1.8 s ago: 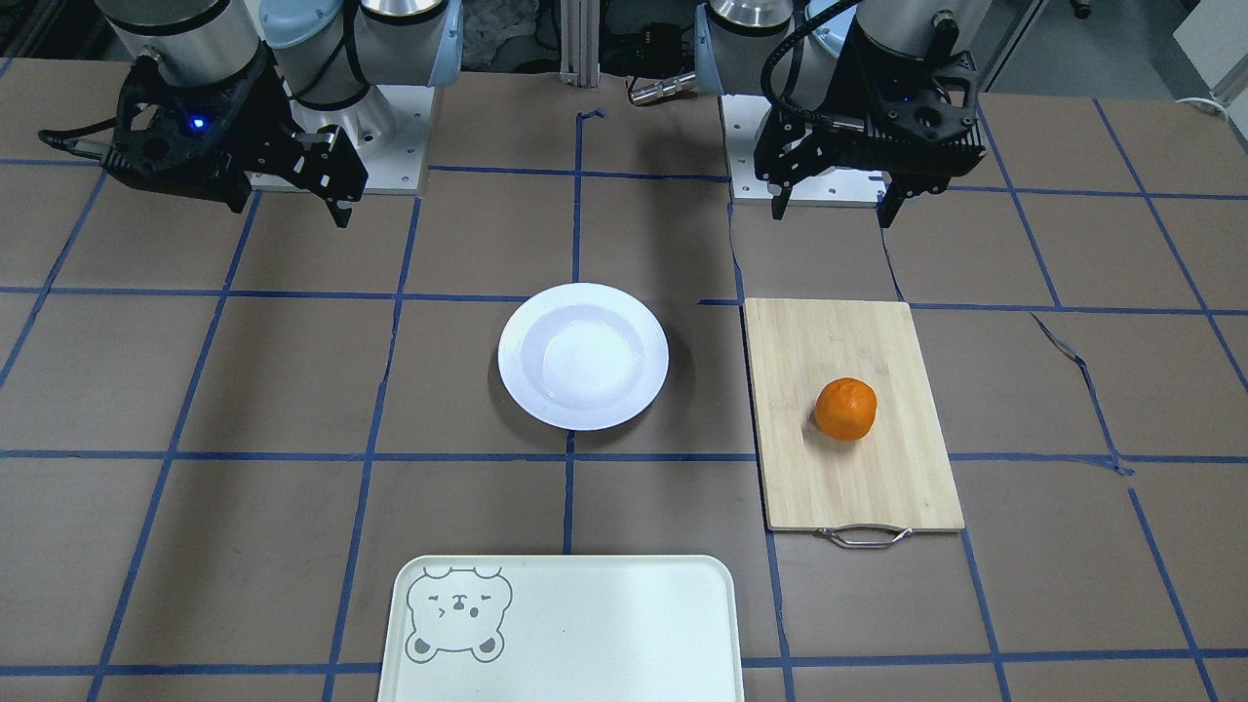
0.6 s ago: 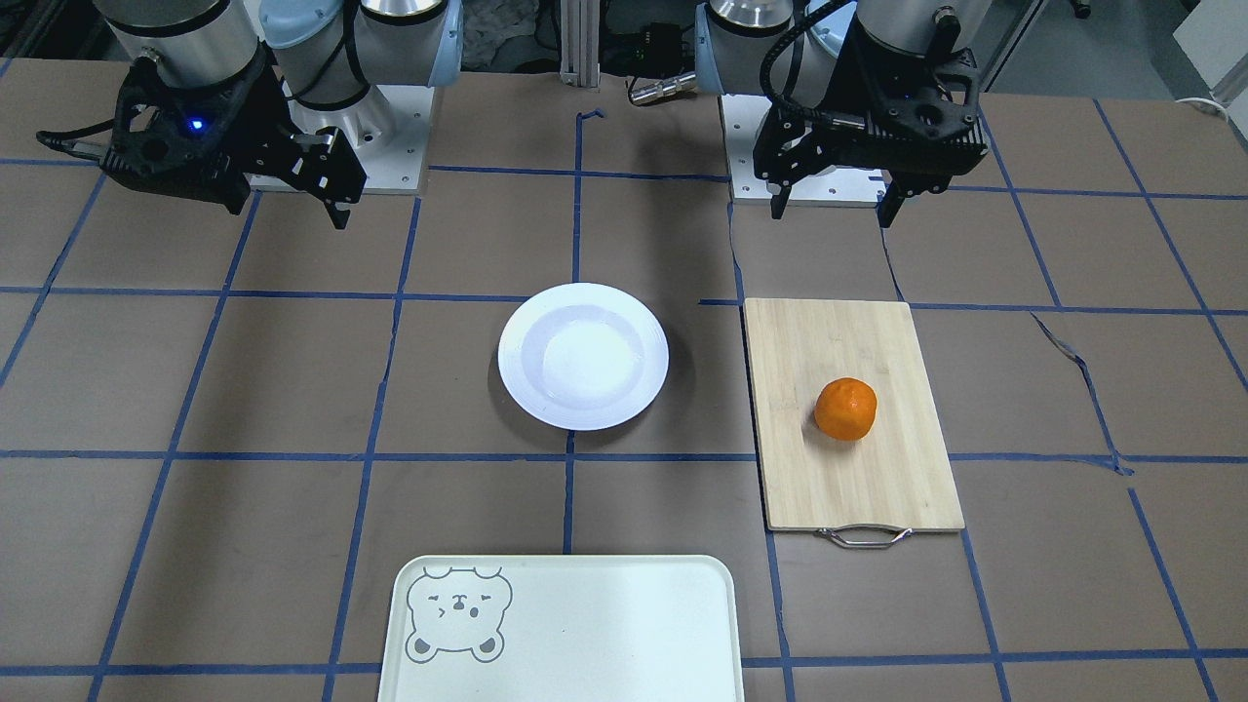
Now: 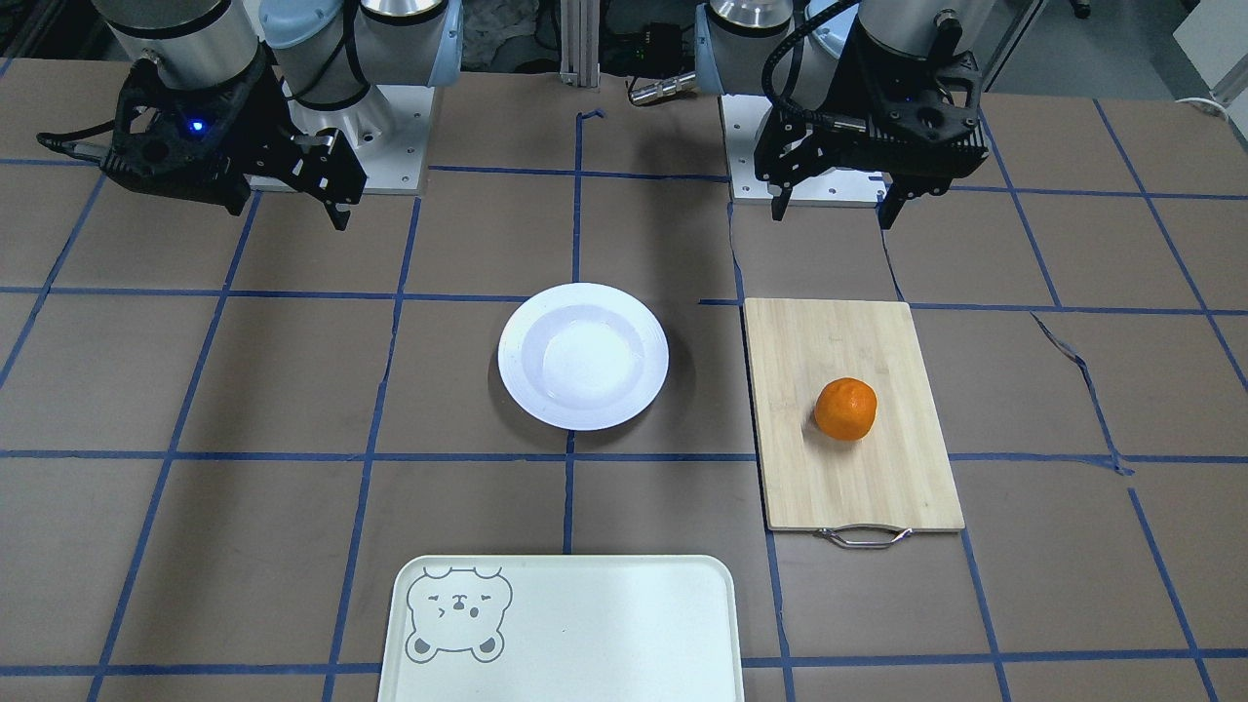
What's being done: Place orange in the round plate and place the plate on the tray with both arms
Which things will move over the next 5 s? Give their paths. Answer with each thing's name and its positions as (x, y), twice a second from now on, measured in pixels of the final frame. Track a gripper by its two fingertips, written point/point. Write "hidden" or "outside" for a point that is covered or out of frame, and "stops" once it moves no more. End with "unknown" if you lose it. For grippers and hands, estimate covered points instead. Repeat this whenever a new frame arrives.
orange: (844, 409) (844, 409) (844, 409) (844, 409) (843, 408) (841, 407) (814, 404) (745, 399) (636, 360) (581, 335) (580, 333)
robot's left gripper: (878, 223)/(780, 215) (881, 228)/(784, 220) (877, 331)/(788, 329) (891, 413)/(820, 434) (886, 407)/(833, 443) (881, 401)/(829, 432) (864, 407)/(821, 432) (808, 408)/(763, 434) (647, 356)/(600, 383) (610, 322)/(565, 345) (611, 332)/(553, 359)
robot's right gripper: (340, 223)/(245, 210) (339, 224)/(245, 210) (340, 223)/(245, 210) (340, 223)/(246, 209) (342, 223)/(248, 209) (342, 222)/(248, 209) (341, 223)/(246, 209) (340, 223)/(246, 209) (341, 225)/(246, 211) (338, 227)/(244, 213) (313, 234)/(221, 220)

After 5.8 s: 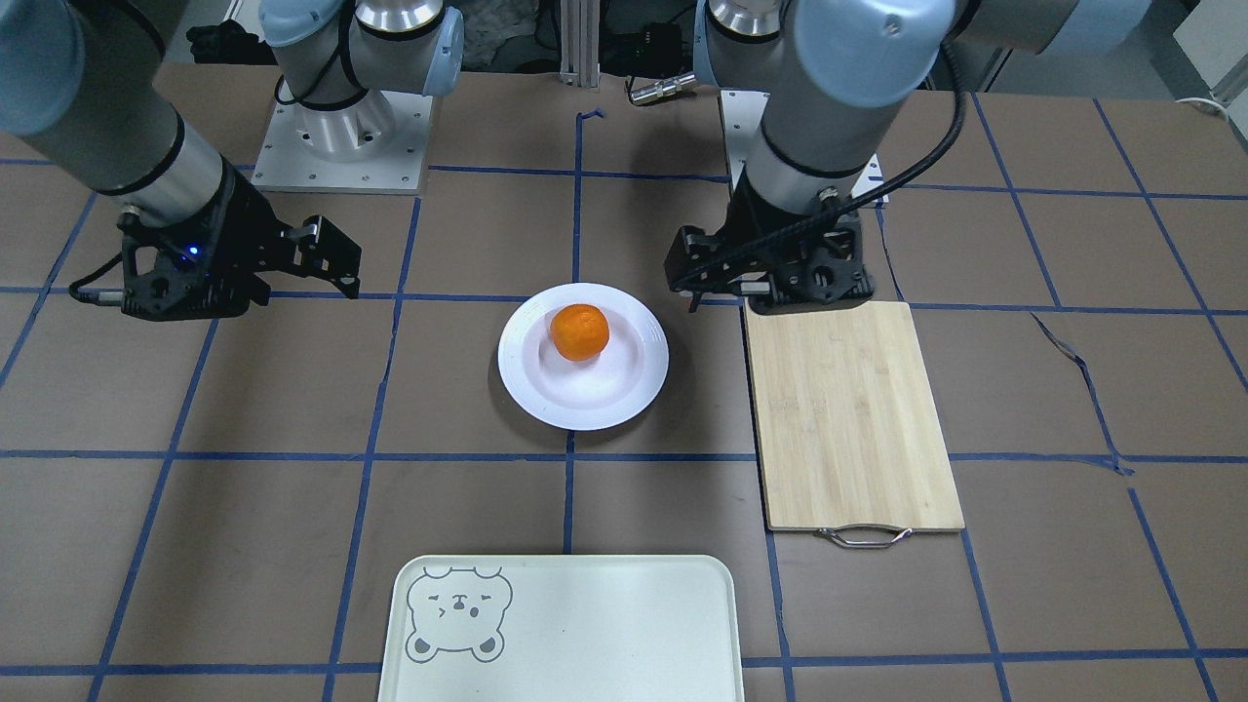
orange: (579, 331) (579, 331) (579, 331) (579, 331) (579, 331) (579, 331) (580, 332) (583, 343) (607, 348) (609, 362) (607, 377)
white round plate: (583, 355) (583, 355) (583, 355) (583, 355) (583, 355) (583, 355) (583, 355) (581, 359) (581, 360) (575, 371) (568, 386)
robot's left gripper: (782, 297)/(695, 304) (877, 287)/(781, 280) (889, 300)/(791, 293) stops
robot's right gripper: (356, 291)/(275, 298) (420, 341)/(354, 357) (473, 362)/(419, 382) (509, 358)/(458, 382) (540, 347)/(494, 372) (543, 350)/(501, 372) (538, 361)/(508, 376) (529, 368)/(521, 373) (531, 369)/(526, 371) (527, 375)/(524, 377) (523, 377)/(520, 379)

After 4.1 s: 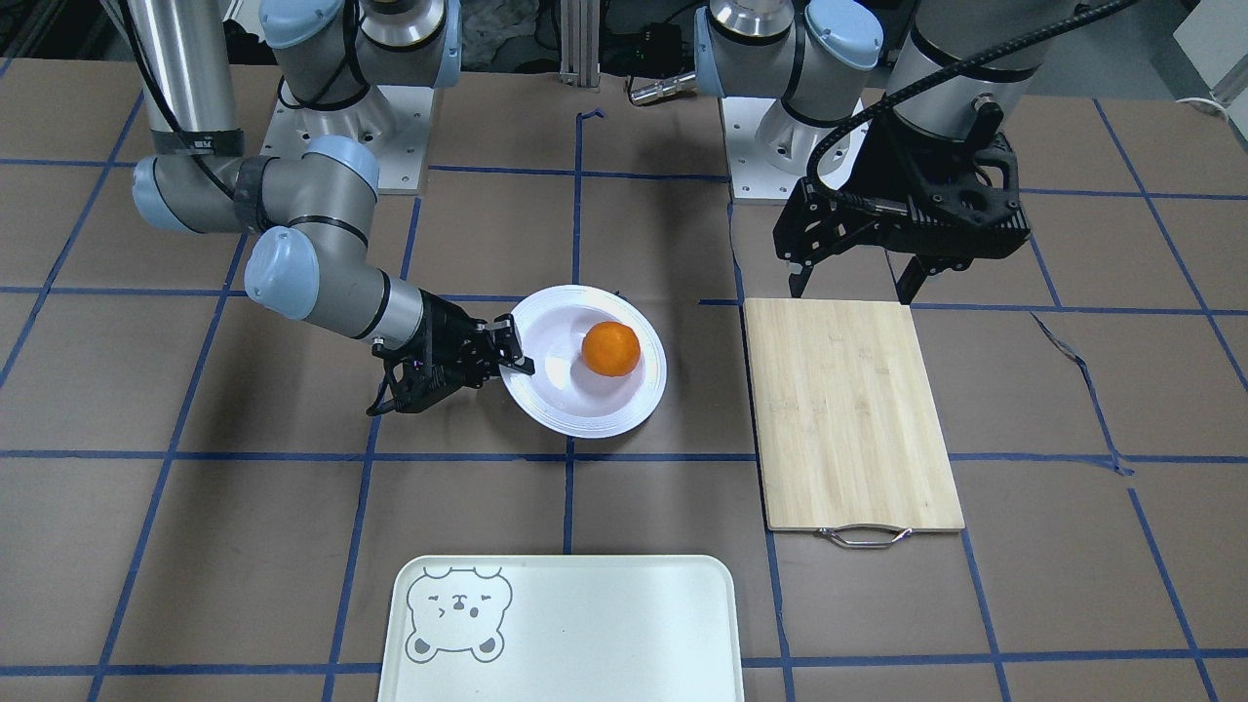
orange: (610, 349) (609, 364) (606, 380) (597, 400) (591, 464) (585, 532) (581, 582) (580, 600) (579, 618) stops
white round plate: (581, 361) (574, 373) (566, 389) (555, 411) (546, 475) (538, 543) (533, 590) (535, 603) (537, 616) (541, 623) (545, 626)
robot's right gripper: (532, 369)/(528, 371) (525, 376)/(522, 379) (524, 377)/(521, 379) (501, 401)/(498, 404) (475, 485)/(473, 487) (471, 551)/(470, 552) (469, 594)/(467, 595) (467, 624)/(466, 625) (471, 632)/(470, 633) (472, 634)/(465, 637) (441, 645)/(406, 662)

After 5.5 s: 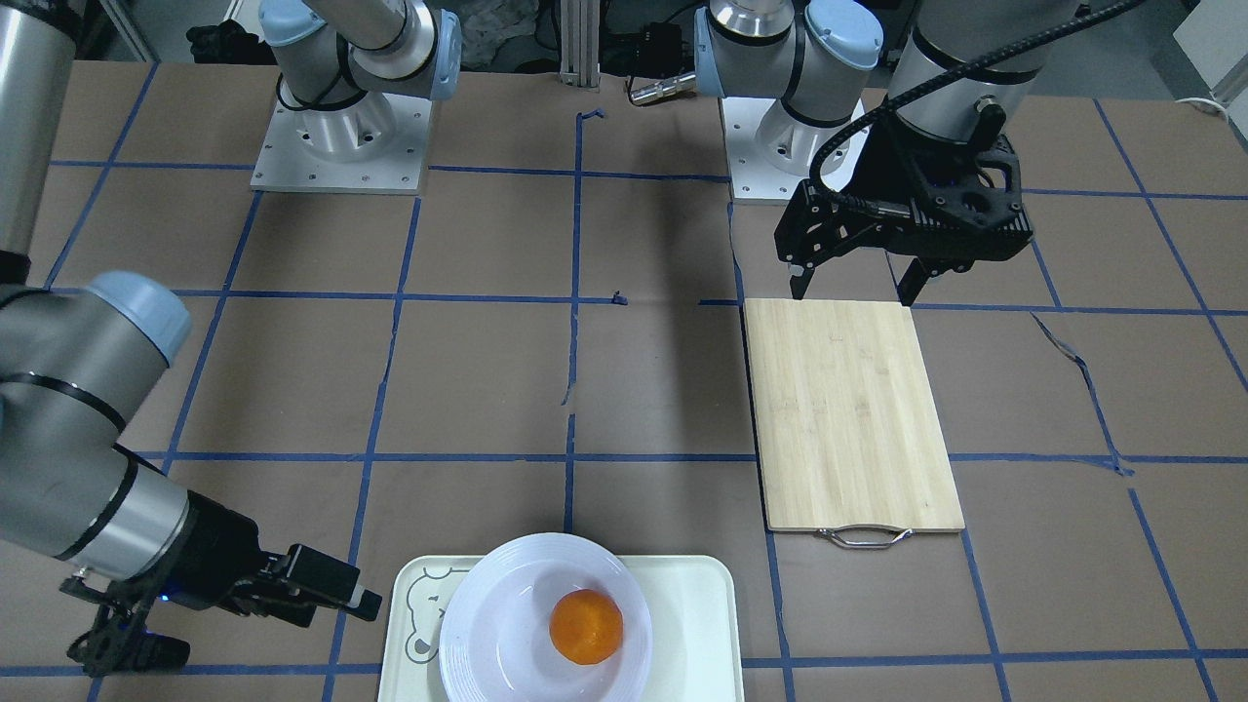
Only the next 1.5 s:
robot's right gripper: (377, 610)/(317, 617) (350, 456)/(266, 455) (344, 317)/(255, 306) (355, 259)/(263, 249)

